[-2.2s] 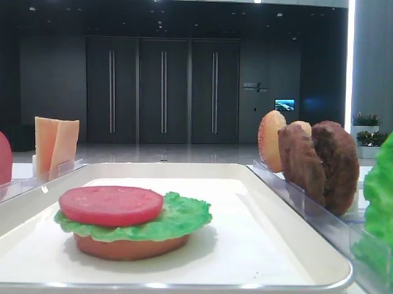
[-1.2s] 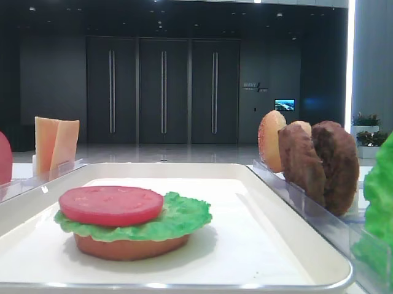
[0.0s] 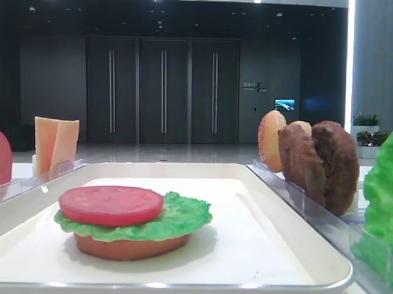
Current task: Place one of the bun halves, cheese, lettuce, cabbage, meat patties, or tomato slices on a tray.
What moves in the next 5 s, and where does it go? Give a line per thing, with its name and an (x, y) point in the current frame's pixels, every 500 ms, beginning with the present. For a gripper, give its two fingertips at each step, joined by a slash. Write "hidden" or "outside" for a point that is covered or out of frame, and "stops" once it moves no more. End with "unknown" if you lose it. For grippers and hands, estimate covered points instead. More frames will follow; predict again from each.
robot's right gripper: outside outside outside outside (288, 53)/(330, 61) (273, 79)/(313, 87) (274, 111)/(313, 116) (267, 122)/(305, 127) (262, 126)/(299, 131) (271, 126)/(307, 131) (272, 132)/(309, 136)

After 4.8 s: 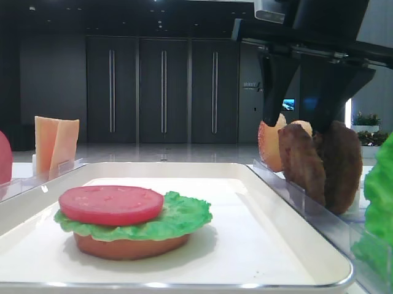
brown meat patty: (302, 166) (303, 166) (305, 166) (306, 130) (307, 95) (299, 62) (225, 39) (111, 20) (78, 9) (61, 30) (47, 48)
robot's right gripper: (271, 126)/(307, 131) (271, 150)/(308, 154) (280, 156)/(301, 158) (289, 158)/(299, 158) (291, 101)/(302, 103) (287, 29)/(301, 33) outside/(207, 7) outside outside/(81, 10) (64, 43)/(74, 59) (54, 31)/(64, 48)

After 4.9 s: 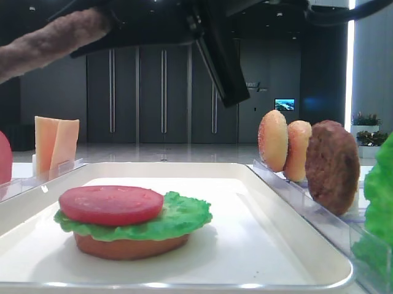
brown meat patty: (47, 48) (48, 52) (49, 56) (56, 65) (80, 102) (93, 161) (115, 158) (118, 162) (117, 169) (117, 171) (122, 171)
robot's right gripper: (55, 32)/(66, 49) (49, 24)/(59, 41) (48, 23)/(58, 40) (69, 43)/(79, 59) (88, 98)/(97, 111) (103, 137)/(112, 149) (123, 137)/(131, 148) (126, 137)/(133, 148) (125, 145)/(133, 156) (125, 151)/(133, 162) (118, 139)/(141, 167)

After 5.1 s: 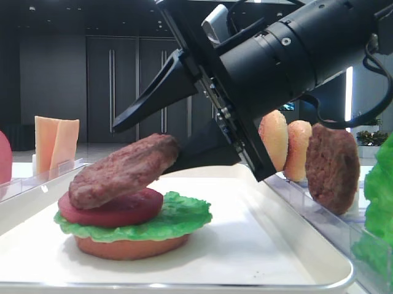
brown meat patty: (123, 171) (126, 175) (127, 180) (128, 186) (129, 192) stops
robot's right gripper: (117, 136)/(142, 168) (118, 127)/(152, 166) (138, 105)/(174, 139) (199, 76)/(233, 102) outside outside outside outside outside outside outside

